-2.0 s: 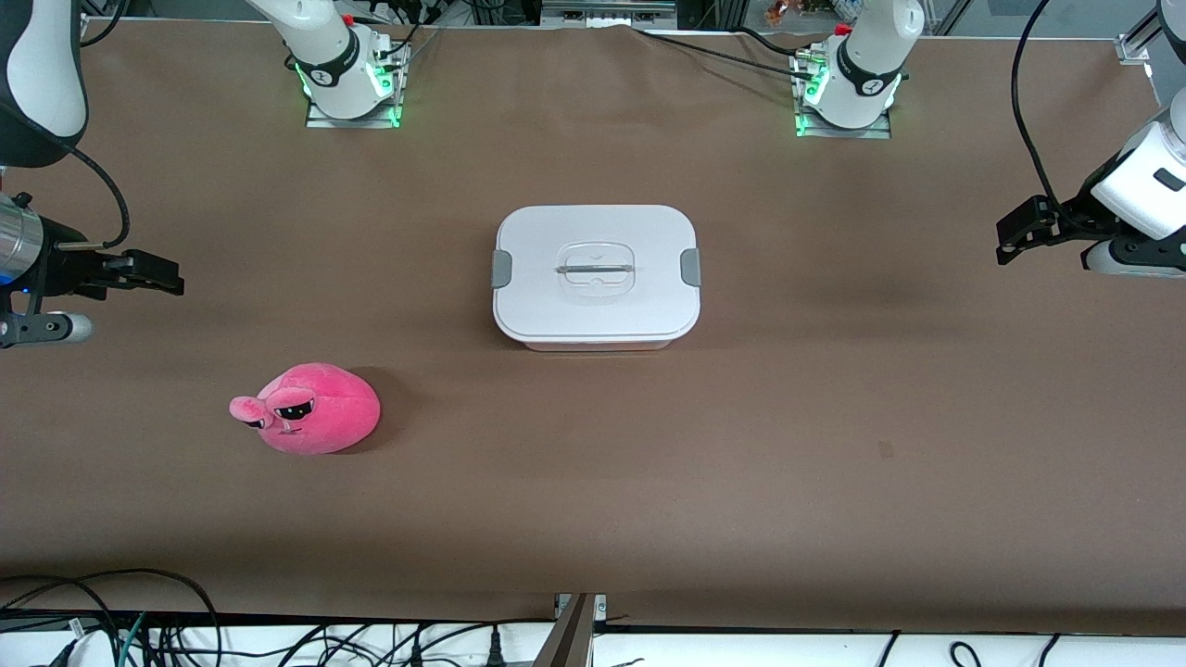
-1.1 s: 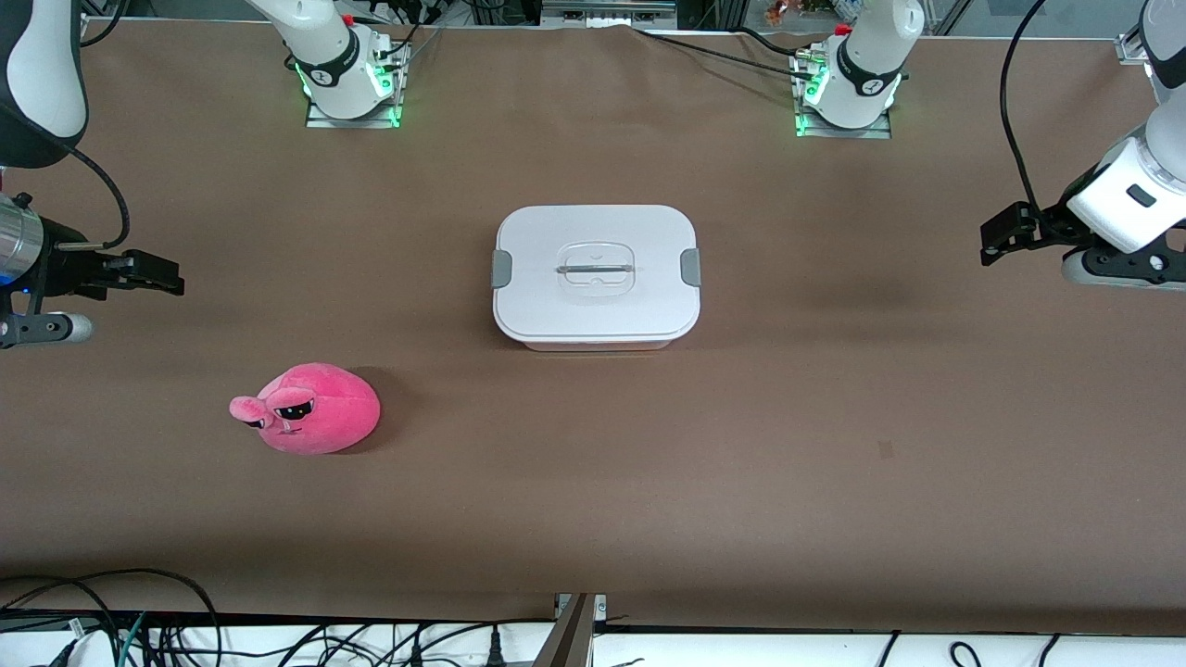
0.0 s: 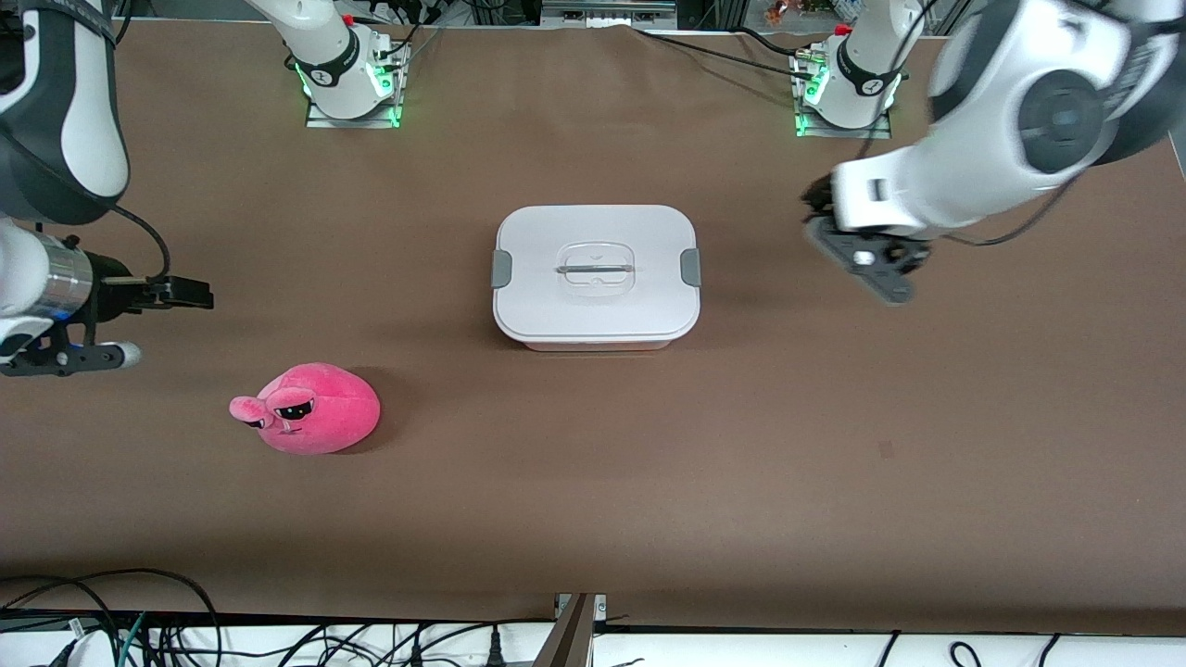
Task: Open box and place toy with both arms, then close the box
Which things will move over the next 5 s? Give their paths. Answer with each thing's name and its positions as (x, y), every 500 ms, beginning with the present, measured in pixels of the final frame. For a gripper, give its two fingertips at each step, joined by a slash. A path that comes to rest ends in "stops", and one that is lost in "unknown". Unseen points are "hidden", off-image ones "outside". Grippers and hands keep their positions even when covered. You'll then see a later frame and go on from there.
white box lid with grey clips: (597, 272) (597, 272) (597, 272) (597, 272) (596, 272) (589, 267) (611, 253) (719, 285) (855, 323) (917, 324) (935, 324)
pink plush toy: (311, 408) (311, 408) (311, 408) (311, 408) (311, 408) (313, 409) (313, 409) (325, 399) (374, 353) (426, 290) (458, 255)
robot's left gripper: (809, 220)/(859, 263) (660, 228)/(693, 280) (601, 248)/(622, 299) (591, 242)/(605, 291) (601, 267)/(604, 284) (597, 263)/(598, 267) (598, 228)/(599, 232) (725, 281)/(725, 285) (882, 318)/(882, 323) (957, 317)/(957, 322) (952, 316)/(953, 321)
robot's right gripper: (142, 306)/(208, 302) (195, 342)/(254, 337) (233, 359)/(288, 353) (246, 372)/(300, 365) (257, 387)/(310, 379) (274, 396)/(307, 389) (289, 395)/(294, 394) (297, 393)/(301, 392) (339, 340)/(343, 337) (400, 267)/(404, 263) (452, 228)/(455, 224)

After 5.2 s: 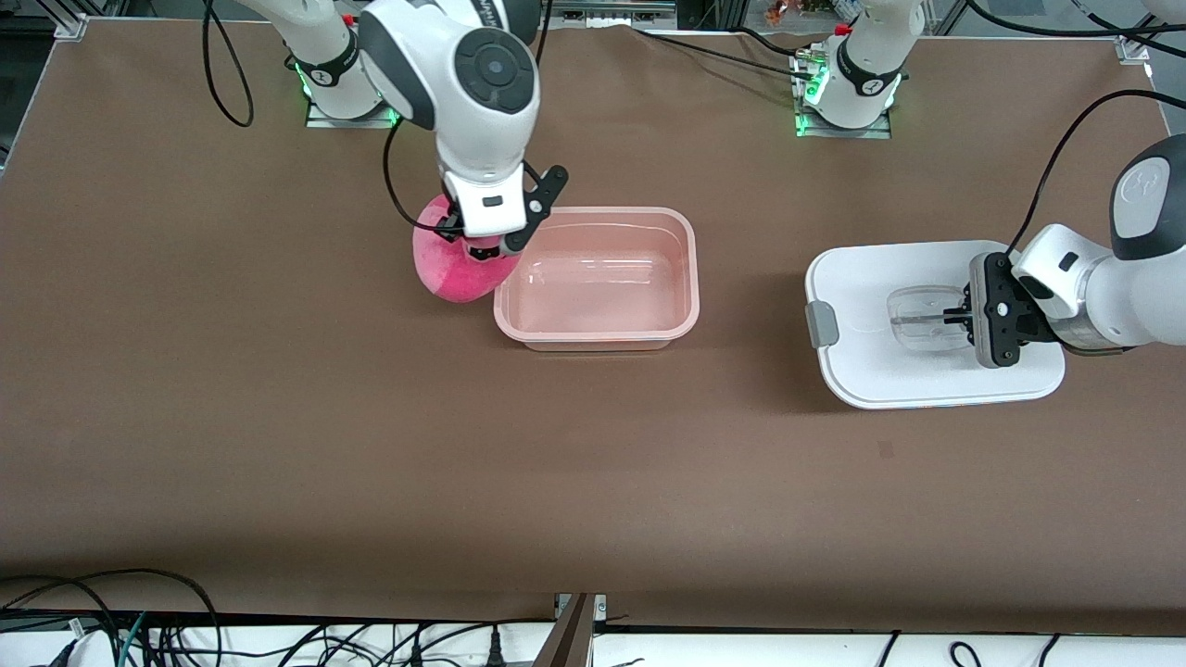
white box lid with grey clips: (934, 324) (932, 324) (932, 324) (925, 322) (830, 296) (685, 263) (618, 257) (605, 267) (595, 275) stops
pink plush toy: (465, 248) (494, 257) (554, 256) (575, 284) (582, 283) hidden hidden hidden hidden hidden hidden
robot's left gripper: (951, 316)/(952, 321) (949, 315)/(950, 320) (949, 315)/(950, 320) (948, 315)/(949, 320) (860, 291)/(860, 296) (692, 261)/(693, 265) (606, 234)/(606, 238) (601, 254)/(601, 258) (600, 265)/(600, 269) stops
robot's right gripper: (463, 224)/(466, 221) (495, 244)/(498, 240) (561, 236)/(582, 213) (540, 208)/(588, 171) (332, 310)/(403, 286) (221, 343)/(289, 335) (155, 331)/(229, 331) (108, 257)/(179, 265) stops

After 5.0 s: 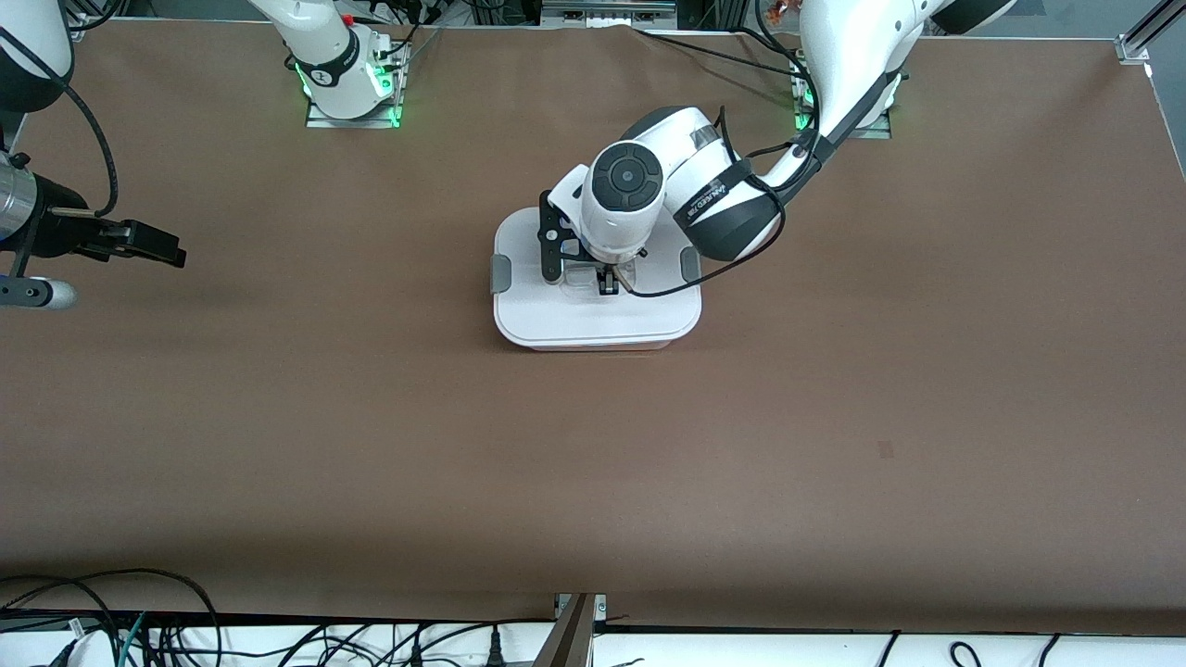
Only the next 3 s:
robot's left gripper: (602, 265)/(603, 269) (606, 255)/(606, 261) (611, 234)/(614, 277) (688, 220)/(720, 274) (810, 261)/(866, 307) (928, 273)/(1008, 304) (986, 270)/(1064, 286)

